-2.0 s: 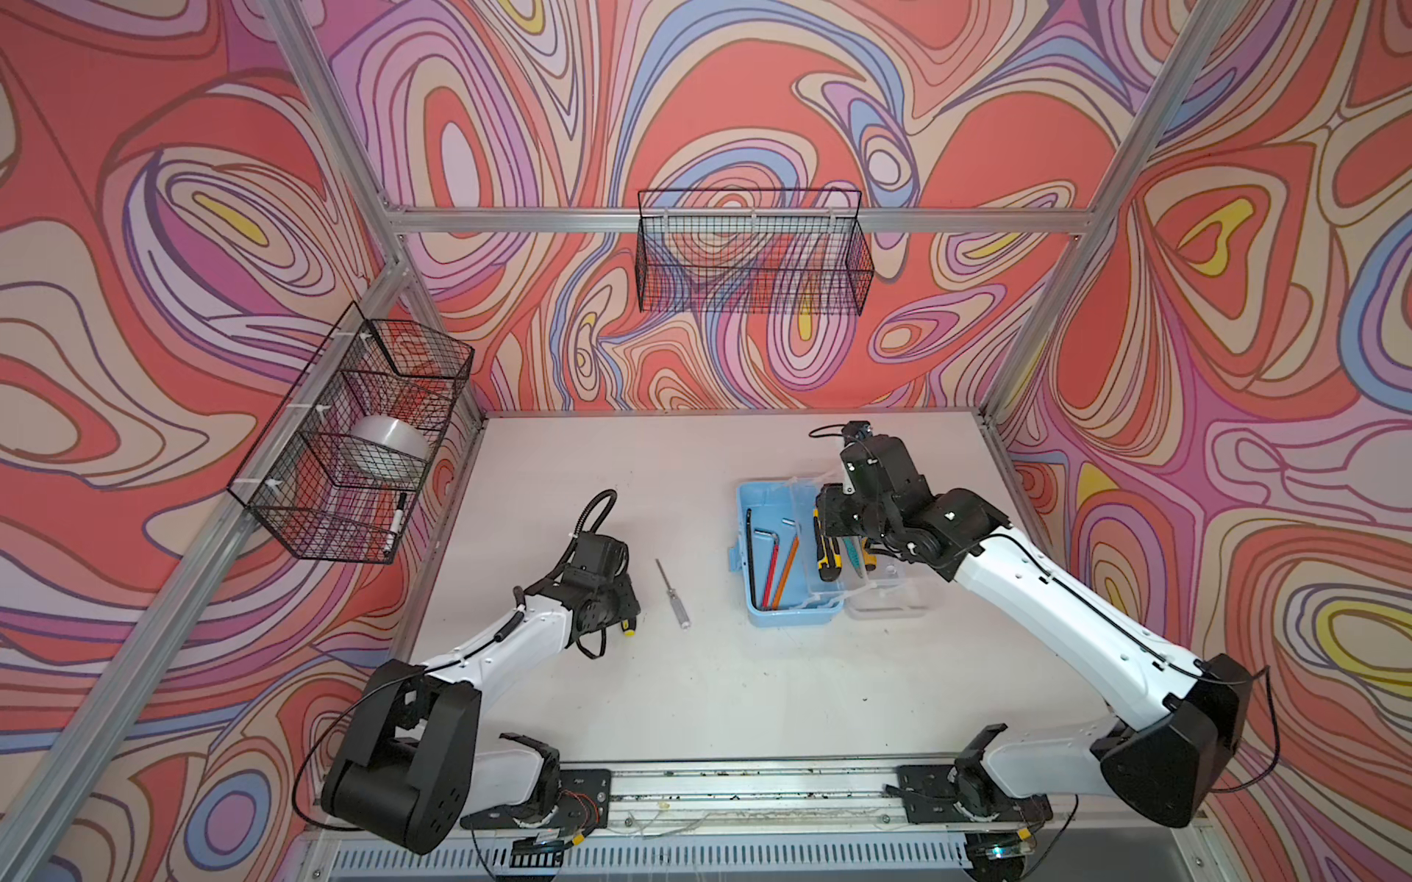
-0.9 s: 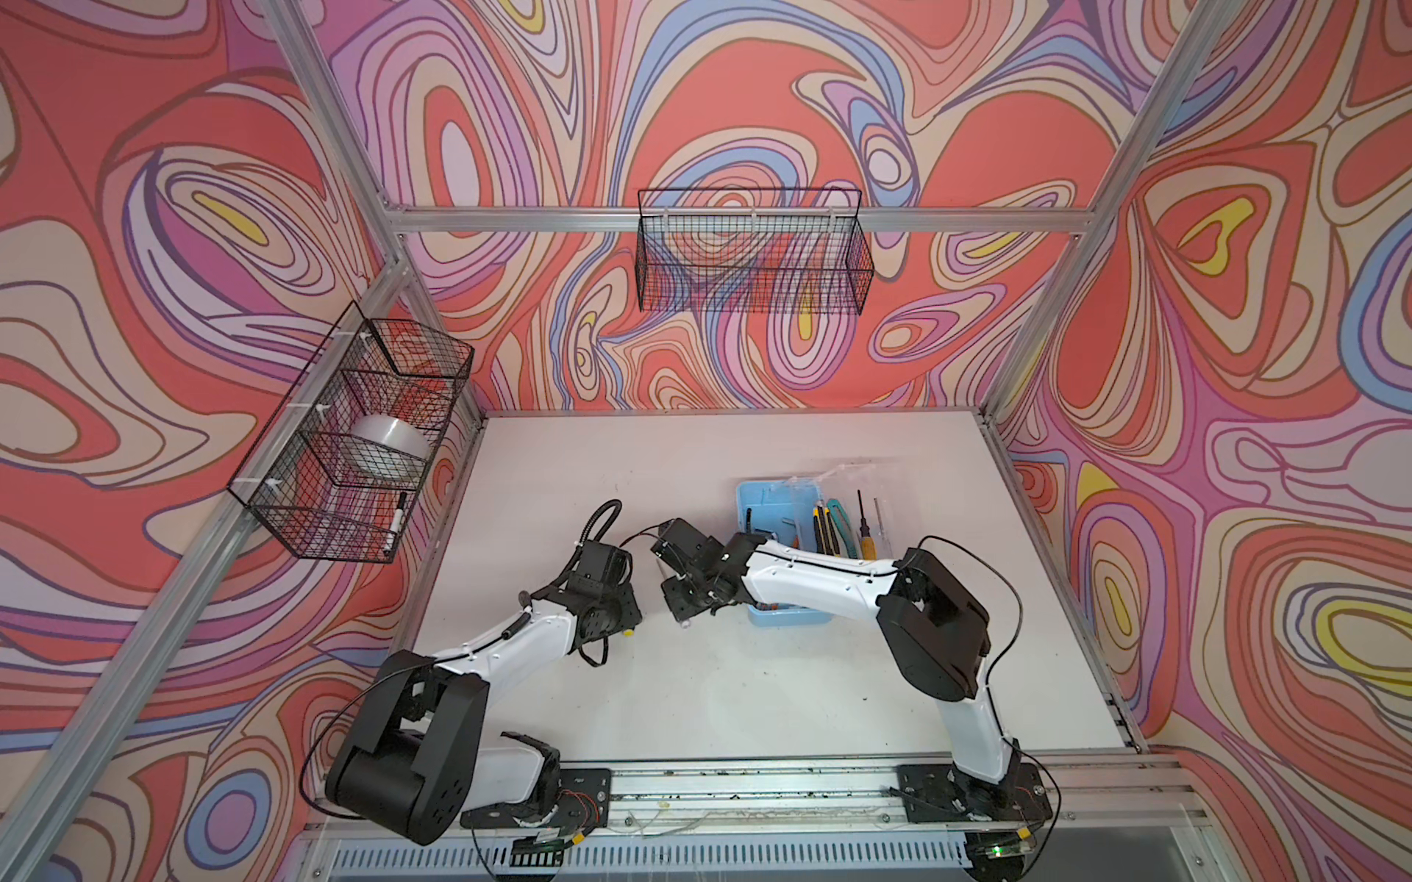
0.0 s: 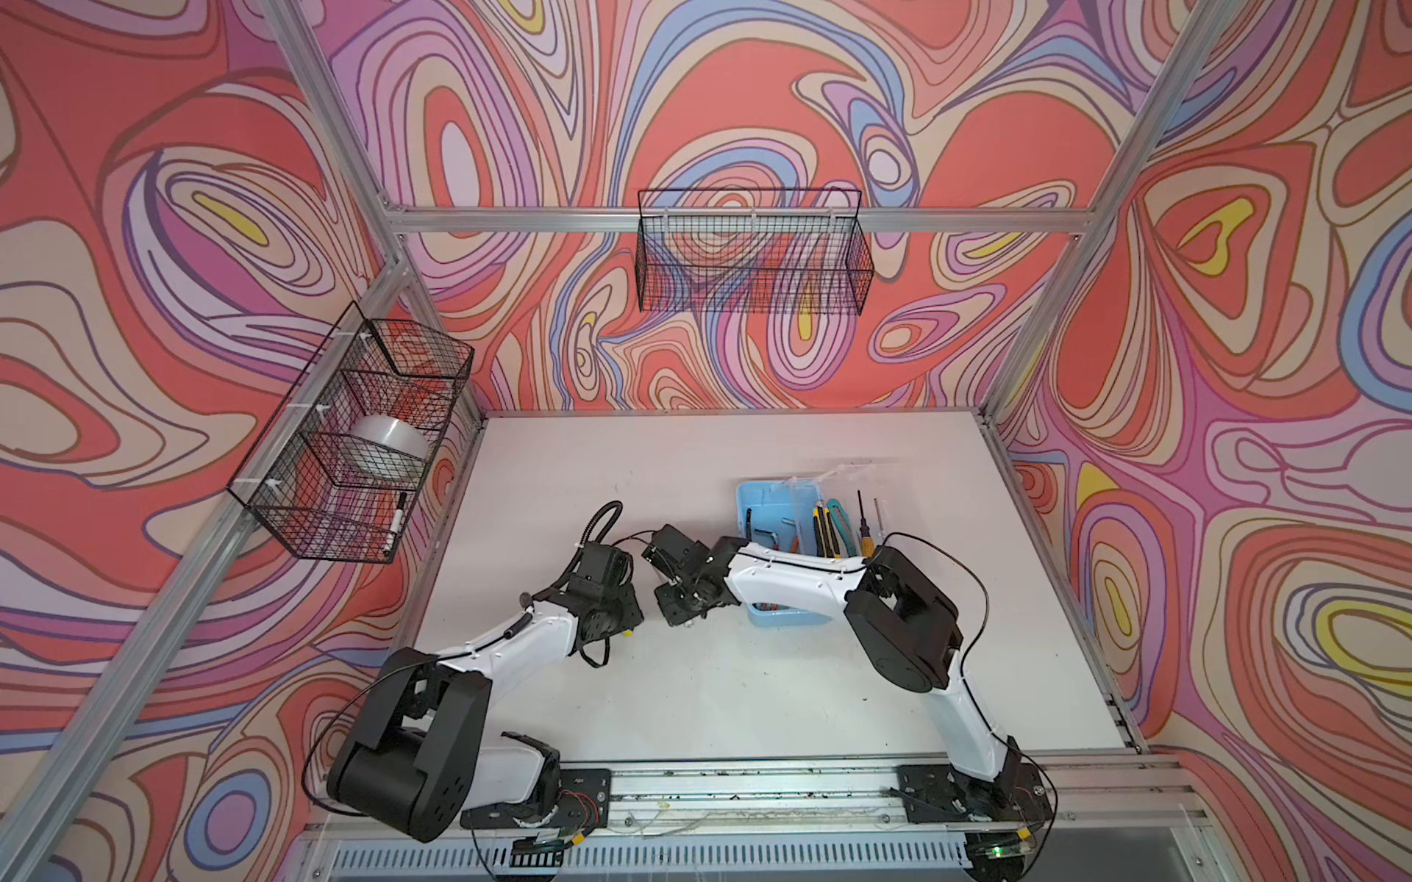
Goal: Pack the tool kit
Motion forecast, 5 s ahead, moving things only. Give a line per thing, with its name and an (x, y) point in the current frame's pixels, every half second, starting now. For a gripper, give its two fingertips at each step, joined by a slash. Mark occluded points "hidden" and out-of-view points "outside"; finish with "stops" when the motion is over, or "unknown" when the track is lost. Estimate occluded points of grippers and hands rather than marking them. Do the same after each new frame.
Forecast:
black and yellow screwdriver: (627, 600) (628, 598) (634, 592) (635, 591) (639, 591) (661, 558) (775, 509) (866, 509) (899, 513) (904, 515) (900, 536)
robot's left gripper: (614, 615)/(633, 608) (622, 608)/(635, 603) (633, 600)/(641, 597) (633, 600)/(641, 597) (635, 600)/(643, 597) (656, 568)/(663, 565) (782, 520)/(791, 518) (872, 522)/(880, 520) (901, 526)/(908, 523) stops
robot's right gripper: (673, 606)/(679, 604) (712, 576)/(718, 573) (879, 528)/(886, 528) (902, 534)/(909, 534) (896, 538)/(918, 538) (898, 519)/(927, 522) (916, 492)/(945, 500) (924, 490)/(953, 498) (937, 484)/(966, 492) (937, 491)/(966, 498) (931, 497)/(960, 504)

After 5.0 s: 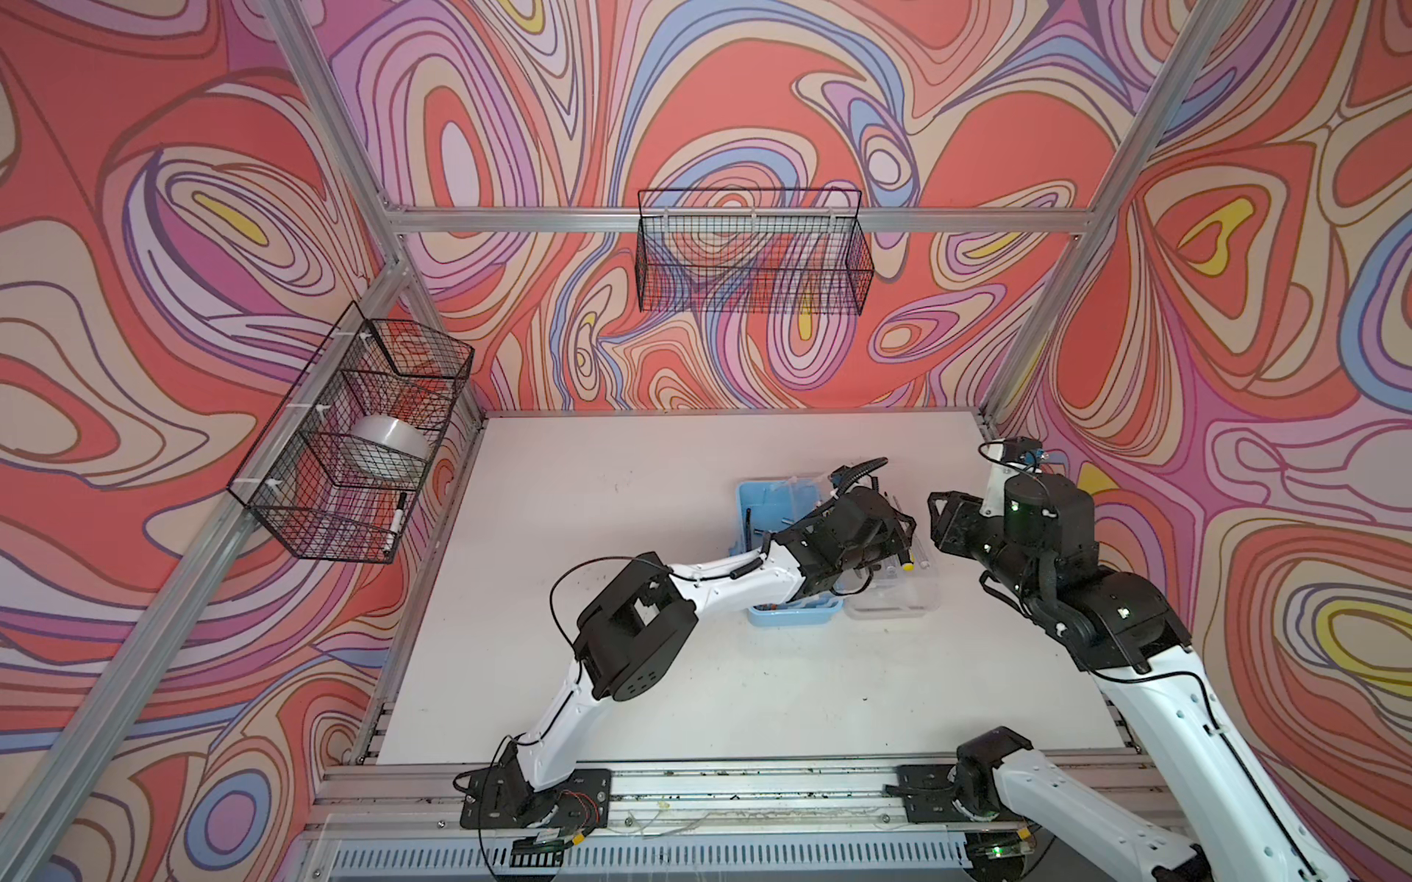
clear-handled tester screwdriver: hidden hidden (885, 531) (885, 531) (882, 530) (866, 525) (851, 519) (849, 518) (849, 518) (845, 514) (834, 512)
black and yellow screwdriver: (900, 536) (898, 534) (898, 534) (898, 534) (895, 532) (880, 526) (863, 519) (860, 518) (860, 518) (856, 514) (846, 512)
blue toolbox with clear lid: (827, 547) (827, 547) (827, 547) (827, 547) (825, 546) (812, 542) (798, 537) stops
robot's left gripper: (898, 531)/(915, 523) (864, 511)/(890, 507) (713, 469)/(735, 463) (725, 508)/(746, 504) (736, 521)/(746, 519) (734, 518)/(738, 518) (705, 518)/(709, 517) stops
robot's right gripper: (932, 496)/(960, 504) (924, 498)/(952, 505) (935, 512)/(960, 522) (920, 511)/(945, 521) (910, 510)/(933, 520) (905, 526)/(927, 536) (921, 543)/(940, 557) (904, 574)/(920, 588) (893, 574)/(905, 585) (891, 574)/(892, 574) (893, 567)/(893, 568)

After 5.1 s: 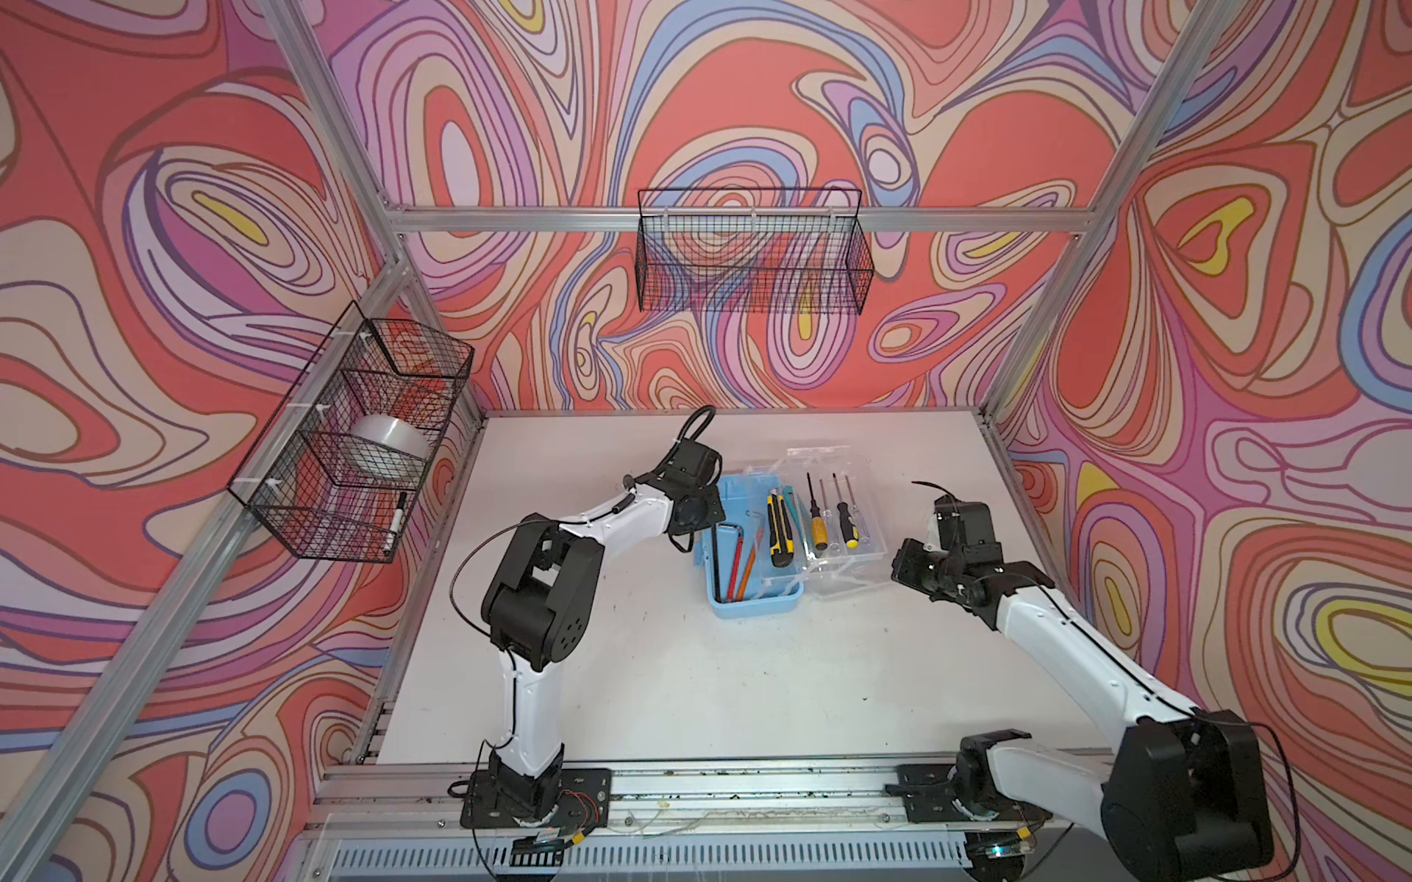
clear-handled tester screwdriver: (832, 512) (816, 516) (783, 520) hidden hidden hidden hidden hidden hidden hidden hidden
black and yellow screwdriver: (845, 512) (827, 516) (794, 520) hidden hidden hidden hidden hidden hidden hidden hidden
blue toolbox with clear lid: (790, 534) (785, 536) (763, 537) (761, 547) (774, 553) stops
robot's left gripper: (707, 516)/(710, 515) (709, 521)/(712, 520) (705, 523)/(708, 522) (708, 525)/(711, 524) (708, 512)/(728, 506) (653, 536)/(703, 521) (626, 587)/(677, 581) (664, 600)/(713, 606) (685, 584)/(731, 590) (687, 576)/(734, 581) (683, 571)/(731, 574)
robot's right gripper: (894, 563)/(895, 563) (893, 551)/(894, 551) (834, 526)/(836, 526) (773, 544)/(781, 542) (732, 558)/(749, 553) (786, 516)/(807, 516) (793, 497)/(817, 498) (786, 497)/(807, 499) stops

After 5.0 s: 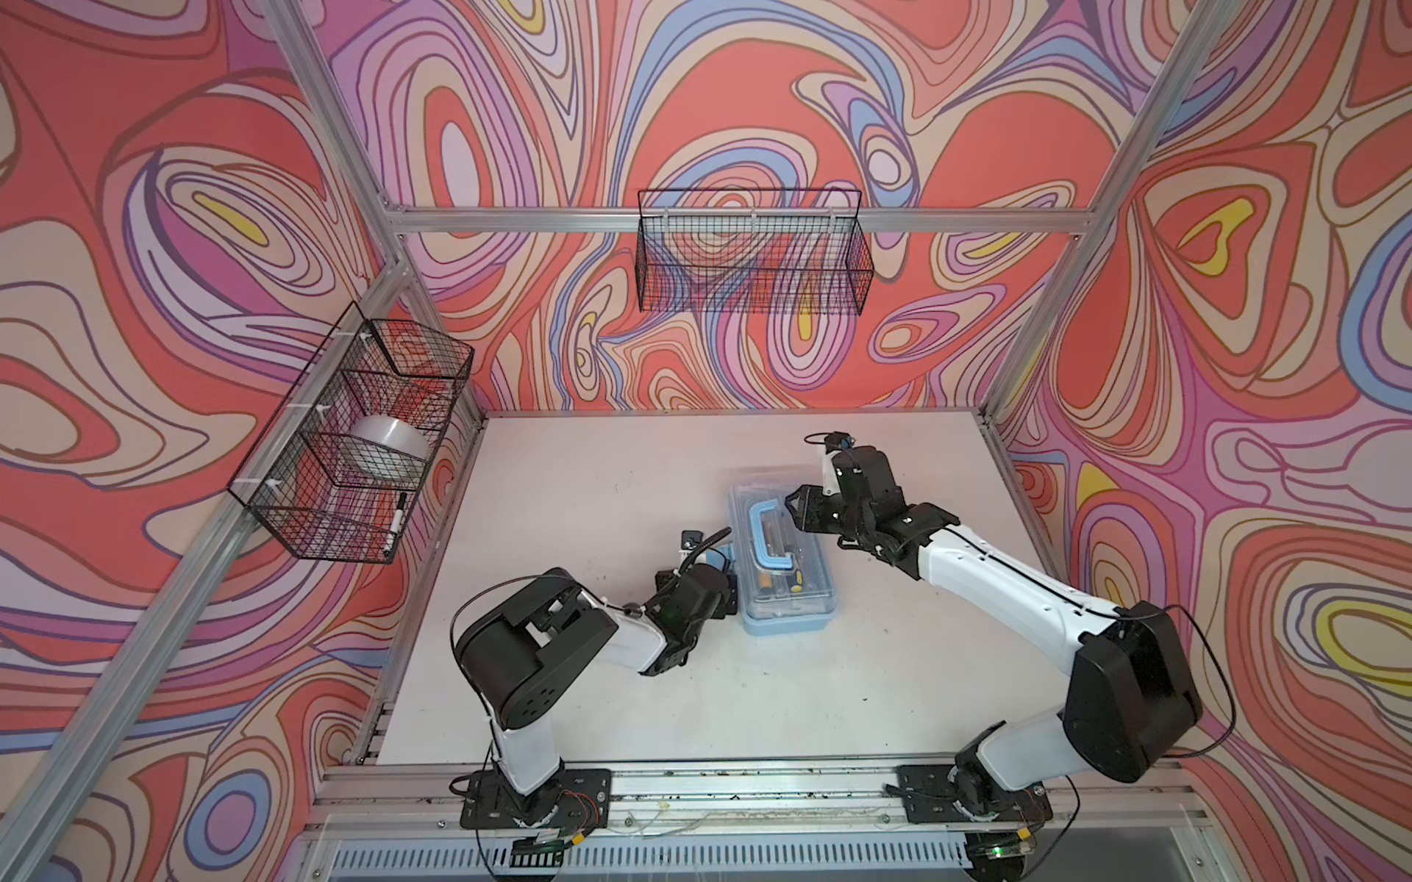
robot's left gripper: (683, 571)/(730, 574) (677, 561)/(724, 565) (679, 557)/(723, 560) (683, 555)/(718, 557) (681, 552)/(712, 550) (692, 548)/(720, 546) (702, 546)/(724, 544) (708, 544)/(729, 541) (716, 540)/(735, 537) (723, 545)/(736, 543) (725, 548)/(736, 546)

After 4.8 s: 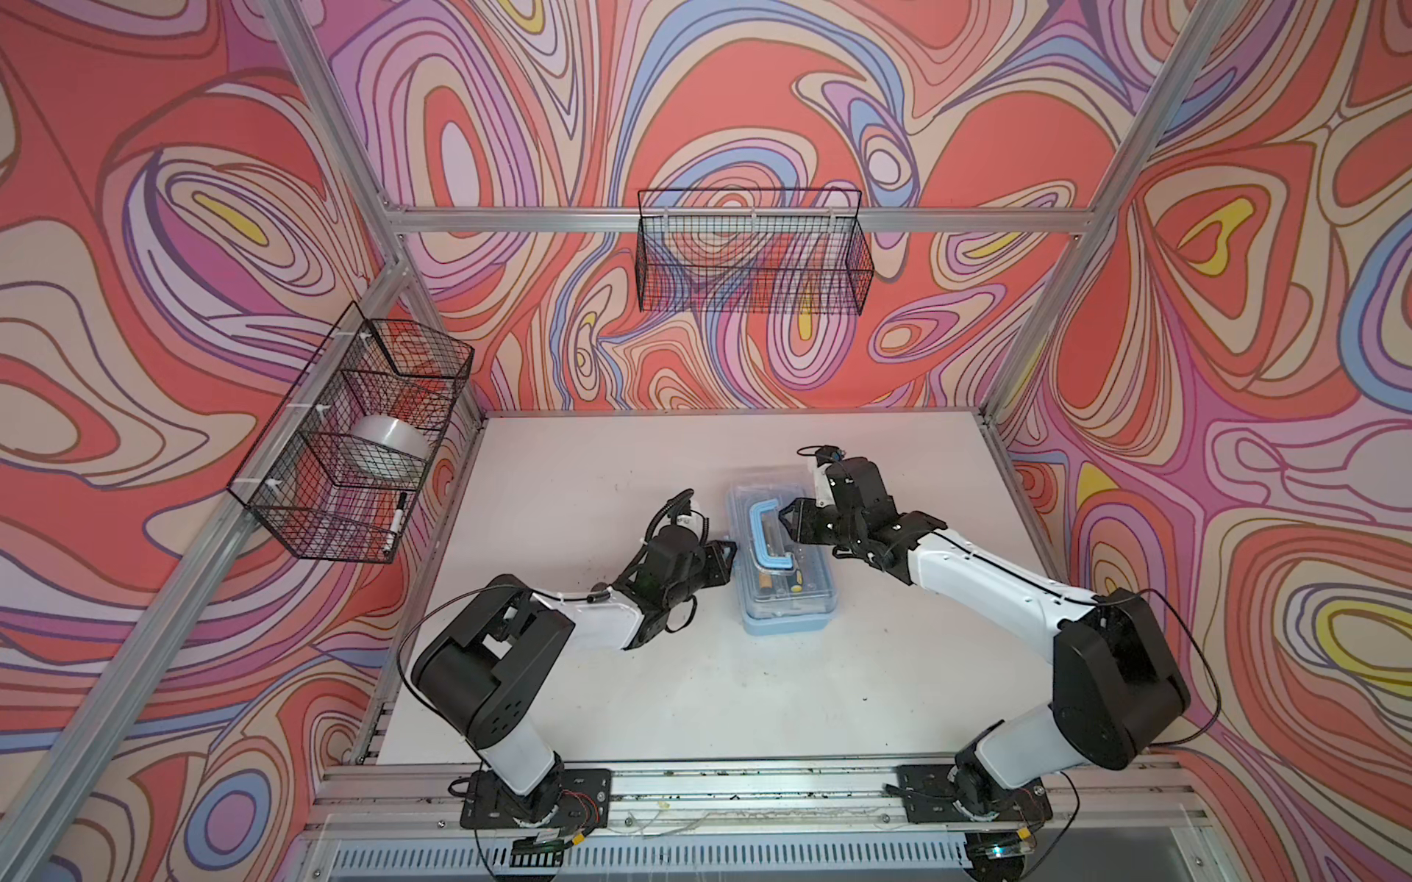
robot's right gripper: (781, 515)/(797, 516) (783, 513)/(799, 515) (784, 513)/(799, 515) (784, 513)/(800, 515) (786, 512)/(802, 514) (790, 511)/(806, 512) (810, 511)/(827, 514) (822, 523)/(838, 527) (806, 521)/(820, 525) (797, 512)/(809, 515) (796, 511)/(809, 515)

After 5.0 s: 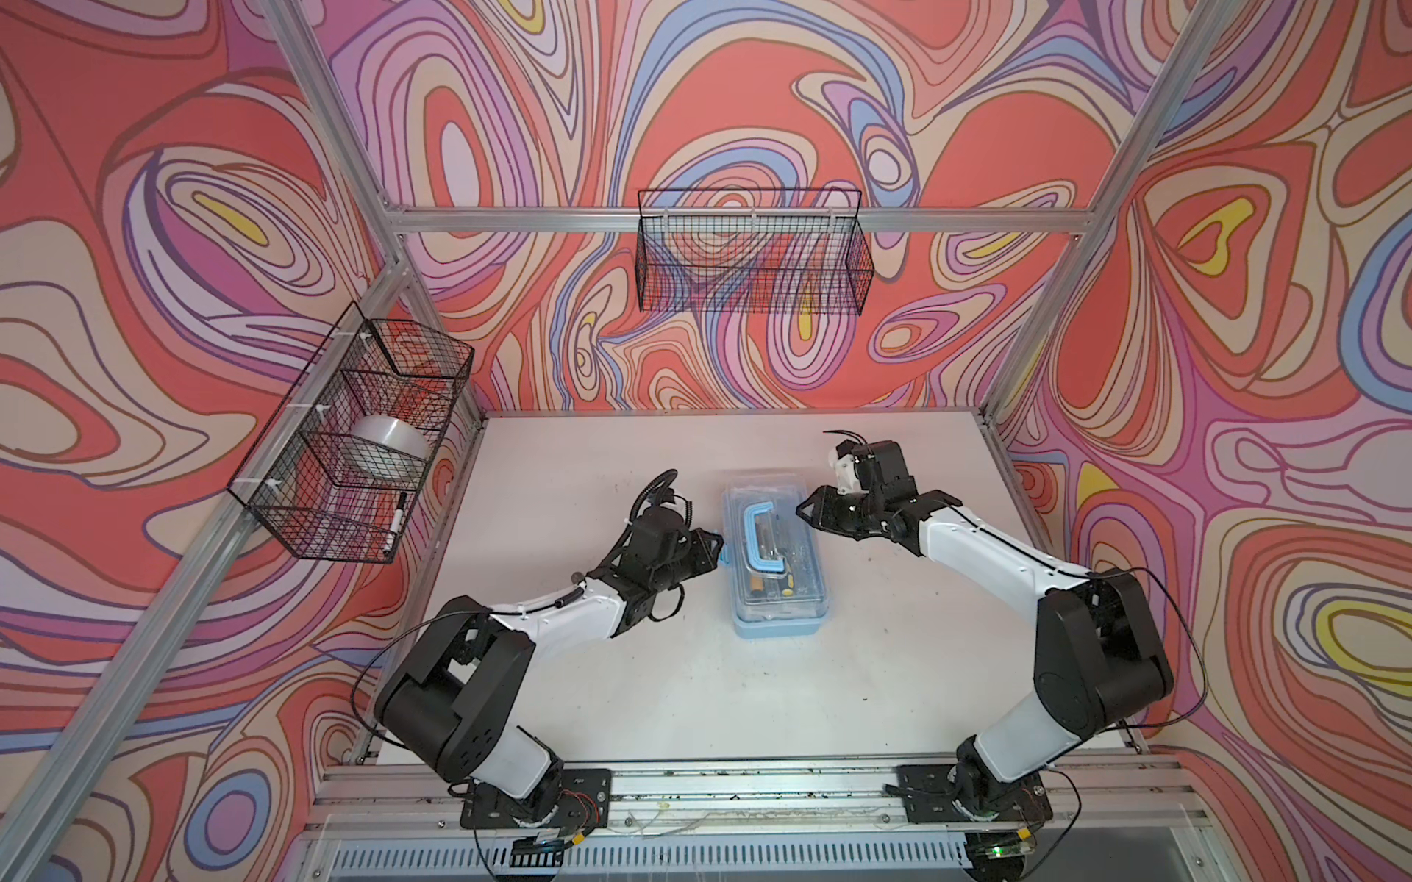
robot's left gripper: (714, 543)/(722, 540) (724, 533)/(733, 530) (727, 537)/(734, 534) (725, 535)/(734, 532) (654, 569)/(700, 562) (674, 598)/(719, 604) (687, 583)/(732, 590) (684, 577)/(729, 581) (677, 566)/(721, 568) (669, 564)/(711, 562) (683, 559)/(715, 556)

